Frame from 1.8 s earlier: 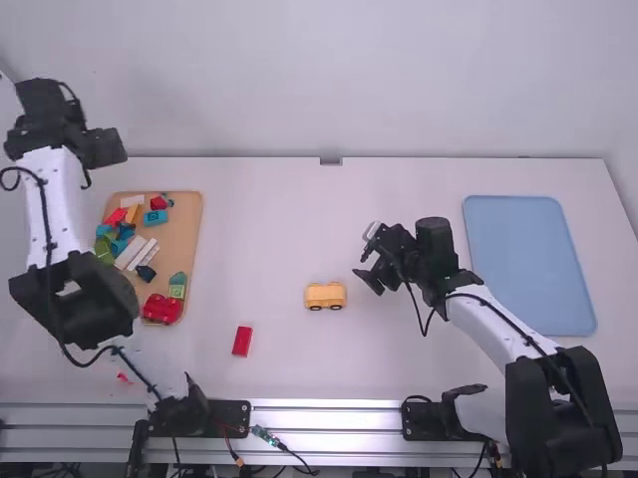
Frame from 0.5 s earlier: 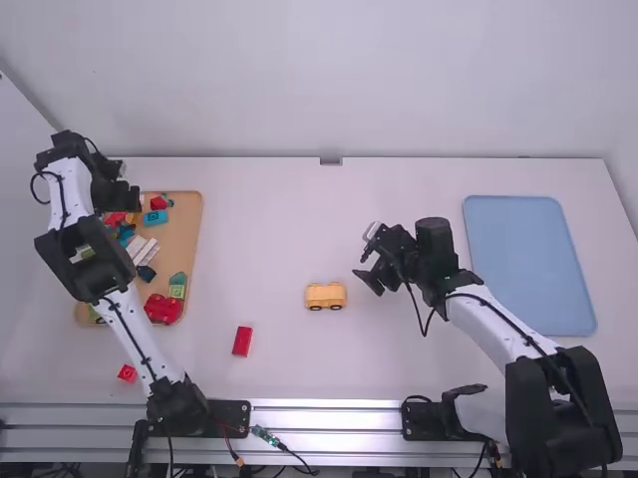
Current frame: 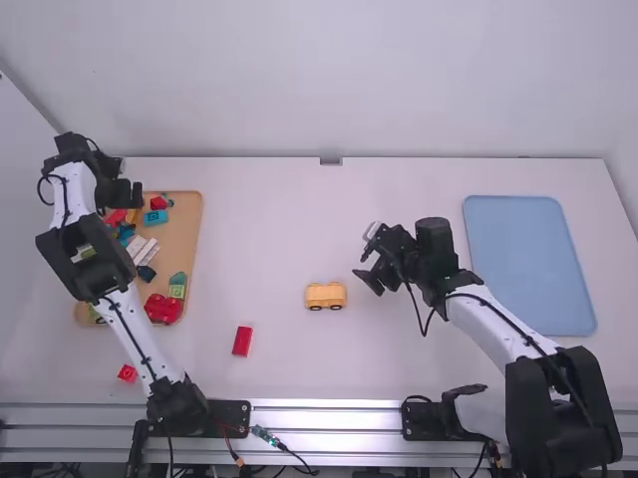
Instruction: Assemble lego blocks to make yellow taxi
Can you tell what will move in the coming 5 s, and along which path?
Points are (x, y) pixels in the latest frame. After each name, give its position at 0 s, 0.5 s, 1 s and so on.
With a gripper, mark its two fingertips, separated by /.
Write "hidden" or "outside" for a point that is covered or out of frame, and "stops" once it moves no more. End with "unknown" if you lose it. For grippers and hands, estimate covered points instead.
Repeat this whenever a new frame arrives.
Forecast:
yellow-orange lego brick: (133, 214) (133, 214) hidden hidden hidden hidden hidden hidden (137, 198) (165, 192) (217, 202)
robot's left gripper: (104, 204)/(141, 203) (110, 209)/(142, 208) (123, 212)/(144, 214) (124, 215)/(142, 216) (129, 218)/(142, 220) (128, 220)/(138, 221) (131, 219)/(138, 219) (132, 219)/(138, 219) (131, 216)/(138, 216) (141, 193)/(148, 194) (257, 194)/(260, 202)
robot's right gripper: (354, 270)/(377, 236) (354, 270)/(377, 237) (354, 270)/(377, 237) (354, 270)/(377, 237) (354, 270)/(377, 237) (354, 270)/(377, 237) (354, 270)/(377, 237) (354, 270)/(377, 237) (354, 269)/(377, 236) (354, 268)/(377, 235) (344, 248)/(370, 222)

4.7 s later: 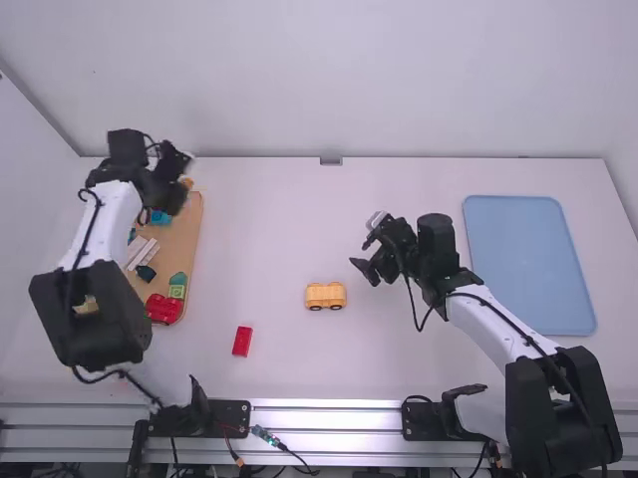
yellow-orange lego brick: (183, 187) (240, 211) (297, 235) (341, 256) (339, 268) (336, 266) (337, 262) stops
robot's left gripper: (178, 194)/(185, 197) (294, 197)/(296, 205) (331, 222)/(331, 230) (333, 247)/(333, 256) (333, 259)/(332, 267) (332, 253)/(331, 261) (334, 248)/(333, 256) (330, 245)/(330, 253) (333, 247)/(332, 254) stops
robot's right gripper: (351, 258)/(377, 227) (350, 248)/(375, 226) (380, 251)/(395, 236) (374, 264)/(385, 245) (355, 270)/(360, 245) (342, 269)/(350, 251) (337, 262)/(343, 251) (337, 260)/(341, 252) (338, 261)/(341, 254) stops

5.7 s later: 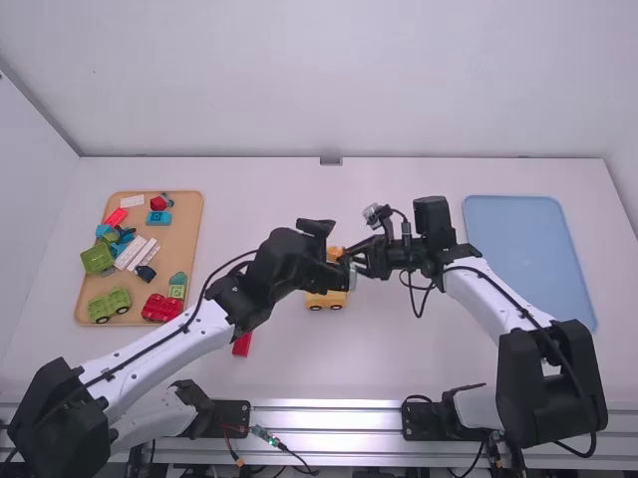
yellow-orange lego brick: (336, 255) (341, 265) (342, 270) (341, 267) (343, 265) (340, 267) stops
robot's left gripper: (333, 223)/(332, 264) (307, 217)/(311, 267) (320, 230)/(321, 276) (332, 238)/(327, 280) (339, 240)/(335, 279) (338, 248)/(336, 278) (338, 250)/(336, 277) (342, 256)/(340, 278) (340, 254)/(338, 277) (342, 259)/(339, 279) (344, 260)/(341, 279)
robot's right gripper: (339, 260)/(342, 255) (347, 264)/(352, 257) (345, 278)/(348, 266) (345, 275)/(346, 262) (347, 273)/(349, 260) (342, 277)/(343, 264) stops

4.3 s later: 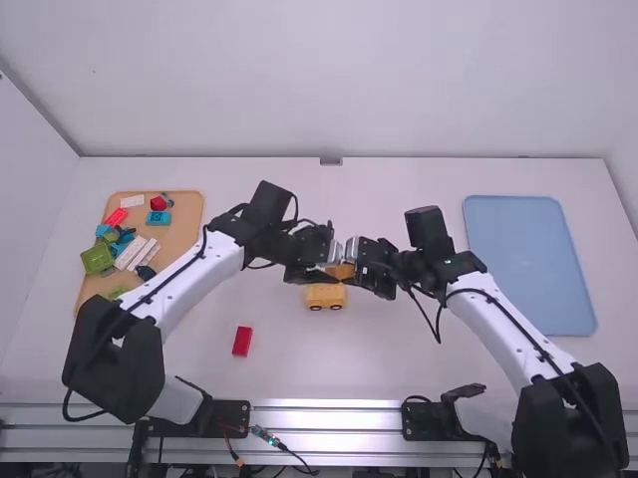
yellow-orange lego brick: (340, 271) (341, 270) (341, 270) (342, 269) (342, 269) (338, 270) (330, 271) (323, 276) (319, 283) (320, 280) (319, 285)
robot's left gripper: (341, 258)/(338, 279) (344, 256)/(340, 279) (343, 260)/(342, 278) (340, 258)/(339, 278) (341, 263)/(340, 276) (339, 263)/(338, 275) (327, 255)/(328, 267) (321, 271)/(322, 282) (315, 277)/(317, 288) (316, 275)/(318, 286) (316, 282)/(318, 293)
robot's right gripper: (343, 279)/(344, 266) (343, 279)/(344, 266) (345, 278)/(346, 265) (345, 278)/(346, 265) (344, 278)/(346, 265) (343, 294)/(347, 250) (350, 295)/(355, 251) (336, 313)/(339, 275) (328, 309)/(330, 271) (328, 313)/(331, 279) (328, 310)/(331, 281)

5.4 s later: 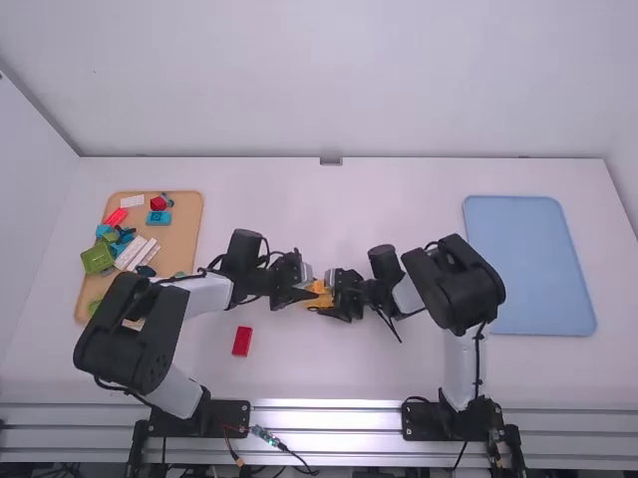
yellow-orange lego brick: (316, 287) (319, 293) (320, 292) (322, 291) (323, 290) (323, 288) (323, 288) (328, 290) stops

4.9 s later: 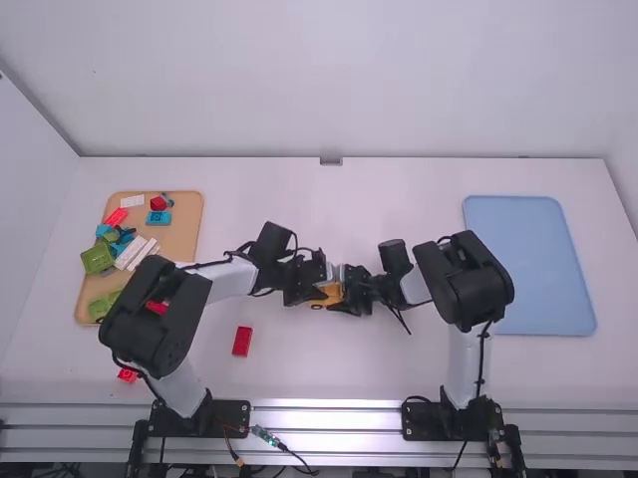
yellow-orange lego brick: (330, 290) (329, 289) (328, 288) (326, 286) (331, 279) (340, 267) (348, 255) (422, 235) (505, 233) (519, 244) (502, 253)
yellow wheeled car base: (326, 295) (326, 295) (326, 294) (325, 293) (331, 286) (342, 275) (353, 263) (426, 245) (505, 244) (518, 254) (503, 262)
robot's left gripper: (326, 285)/(327, 295) (322, 276)/(326, 304) (319, 269)/(326, 304) (290, 243)/(299, 280) (287, 244)/(294, 282) (286, 244)/(294, 282) (285, 243)/(293, 282) (285, 240)/(293, 279) (284, 228)/(295, 265) stops
robot's right gripper: (327, 305)/(328, 284) (327, 305)/(328, 284) (327, 304)/(329, 283) (326, 309)/(329, 277) (317, 310)/(321, 275) (311, 301)/(314, 282) (326, 288)/(332, 268) (410, 232)/(429, 220) (511, 242)/(537, 243) (496, 255)/(519, 258) (484, 255)/(524, 260)

